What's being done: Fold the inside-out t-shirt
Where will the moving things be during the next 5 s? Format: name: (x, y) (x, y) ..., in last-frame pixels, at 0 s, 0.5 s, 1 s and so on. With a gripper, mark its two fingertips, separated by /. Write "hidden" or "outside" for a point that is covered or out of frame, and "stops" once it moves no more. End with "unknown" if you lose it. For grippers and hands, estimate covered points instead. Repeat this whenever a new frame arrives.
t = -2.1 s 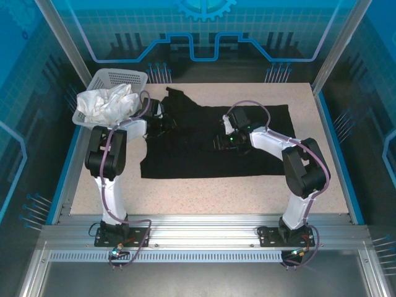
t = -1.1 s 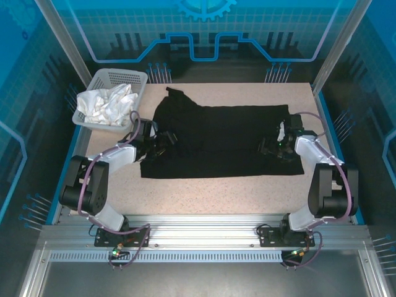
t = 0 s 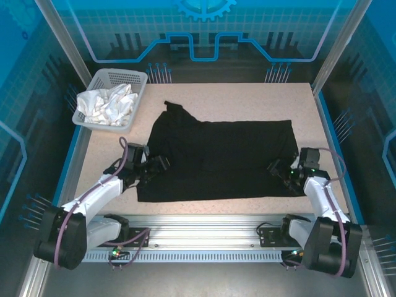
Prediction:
black t-shirt: (219, 158) (219, 158) (219, 158) (219, 158) (219, 157) (218, 157) (218, 157) (218, 157) (219, 156) (220, 163) (222, 168)
robot's left gripper: (156, 172)/(167, 165) (159, 113)/(169, 106) (165, 103)/(173, 99) (168, 105)/(170, 104) (168, 100)/(169, 100) (168, 91)/(168, 90) (170, 93)/(170, 93) (170, 94)/(170, 94) (165, 95)/(165, 95) (155, 118)/(155, 118) (149, 146)/(150, 146)
robot's right gripper: (272, 169)/(284, 180) (265, 133)/(278, 141) (262, 131)/(275, 139) (260, 132)/(273, 140) (269, 117)/(283, 125) (279, 116)/(290, 123) (282, 118)/(291, 122) (287, 120)/(287, 120) (289, 109)/(289, 109) (298, 123)/(298, 124) (299, 141)/(299, 141)

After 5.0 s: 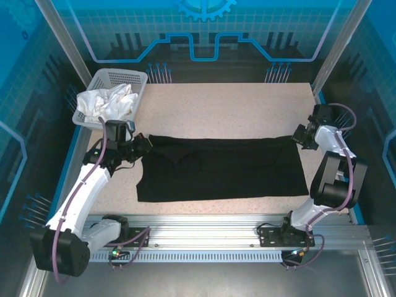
robot's left gripper: (150, 145)/(150, 145) (148, 154)/(148, 154) (151, 170)/(151, 170) (152, 172)/(152, 172) (153, 171)/(153, 170) (153, 171)/(153, 171) (153, 172)/(153, 171) (153, 172)/(153, 172) (150, 184)/(155, 180) (147, 171)/(157, 164) (139, 164)/(156, 154)
robot's right gripper: (299, 140)/(299, 140) (302, 147)/(302, 147) (302, 159)/(302, 159) (244, 147)/(259, 144) (173, 182)/(185, 162) (170, 168)/(183, 153) (179, 162)/(187, 153) (189, 167)/(195, 161) (194, 179)/(200, 171) (189, 177)/(196, 168) (187, 180)/(194, 175)

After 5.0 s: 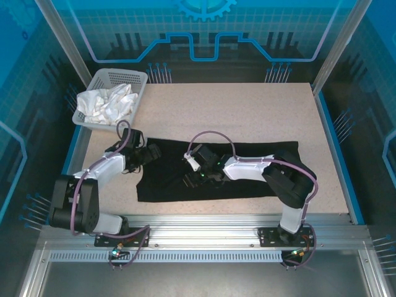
black t-shirt: (222, 171) (222, 171) (225, 171) (219, 170) (179, 159) (164, 156) (181, 158) (191, 159) stops
robot's left gripper: (139, 164)/(156, 154) (143, 167)/(158, 160) (164, 166)/(168, 165) (157, 160)/(158, 160) (120, 135)/(121, 135) (116, 126)/(116, 126) (185, 145)/(187, 145) (197, 145)/(212, 143) (186, 175)/(200, 175) (197, 170)/(197, 170) (221, 160)/(221, 160)
robot's right gripper: (187, 180)/(194, 175) (187, 179)/(195, 173) (193, 172)/(202, 166) (203, 163)/(215, 157) (230, 148)/(244, 145) (218, 158)/(228, 157) (231, 148)/(243, 148) (235, 152)/(249, 153) (207, 148)/(216, 146) (210, 143)/(212, 143) (217, 134)/(218, 134)

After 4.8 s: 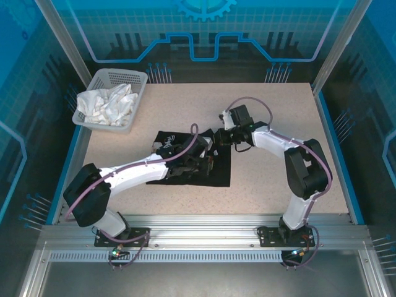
black t-shirt: (191, 159) (191, 159) (191, 159) (191, 159) (192, 159) (193, 158) (194, 157) (196, 158) (202, 159) stops
robot's left gripper: (209, 165)/(210, 165) (232, 164)/(238, 166) (195, 143)/(206, 143) (178, 152)/(190, 151) (174, 162)/(186, 161) (174, 162)/(188, 161) (167, 146)/(183, 143) (165, 144)/(179, 140) (186, 185)/(200, 185) (176, 154)/(189, 149) (167, 158)/(181, 154)
robot's right gripper: (215, 139)/(216, 139) (221, 137)/(225, 137) (227, 141)/(236, 142) (216, 139)/(221, 139) (225, 134)/(225, 134) (231, 142)/(235, 143) (223, 157)/(230, 157) (220, 175)/(228, 175) (209, 123)/(216, 123) (211, 144)/(220, 143) (216, 147)/(225, 147)

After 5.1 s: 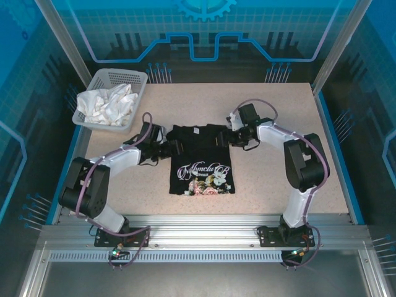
black t-shirt: (201, 160) (201, 160) (201, 160) (201, 161) (201, 161) (202, 144) (203, 95) (206, 139) (206, 151) stops
robot's left gripper: (165, 154)/(179, 149) (168, 137)/(180, 132) (175, 138)/(184, 134) (177, 138)/(181, 136) (182, 137)/(183, 136) (181, 120)/(182, 119) (178, 75)/(180, 75) (186, 150)/(187, 149) (182, 149)/(183, 148) (173, 146)/(182, 143) (174, 155)/(182, 151)
robot's right gripper: (218, 143)/(227, 144) (220, 132)/(232, 134) (217, 133)/(227, 134) (217, 135)/(223, 135) (218, 135)/(219, 135) (224, 118)/(224, 118) (229, 70)/(229, 70) (230, 142)/(231, 142) (229, 140)/(230, 140) (224, 139)/(231, 139) (223, 143)/(237, 144)

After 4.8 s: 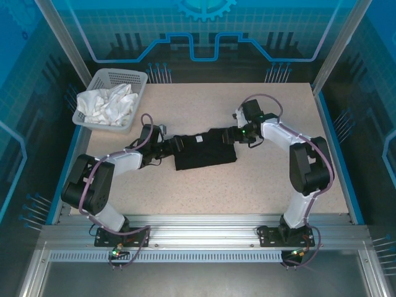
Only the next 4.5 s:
black t-shirt: (205, 149) (205, 149) (207, 148) (227, 141) (277, 128) (291, 123) (295, 121) (298, 120) stops
robot's left gripper: (170, 149)/(181, 145) (177, 155)/(182, 152) (179, 154)/(182, 152) (168, 148)/(179, 143) (159, 149)/(172, 145) (158, 152)/(172, 148) (156, 154)/(171, 150) (133, 138)/(154, 133) (121, 148)/(142, 144) (126, 141)/(147, 139)
robot's right gripper: (226, 140)/(238, 140) (220, 146)/(233, 147) (220, 147)/(224, 147) (243, 134)/(245, 134) (302, 119)/(305, 119) (309, 113)/(311, 112) (310, 105)/(324, 100) (271, 118)/(297, 115) (262, 147)/(284, 146) (258, 141)/(279, 139)

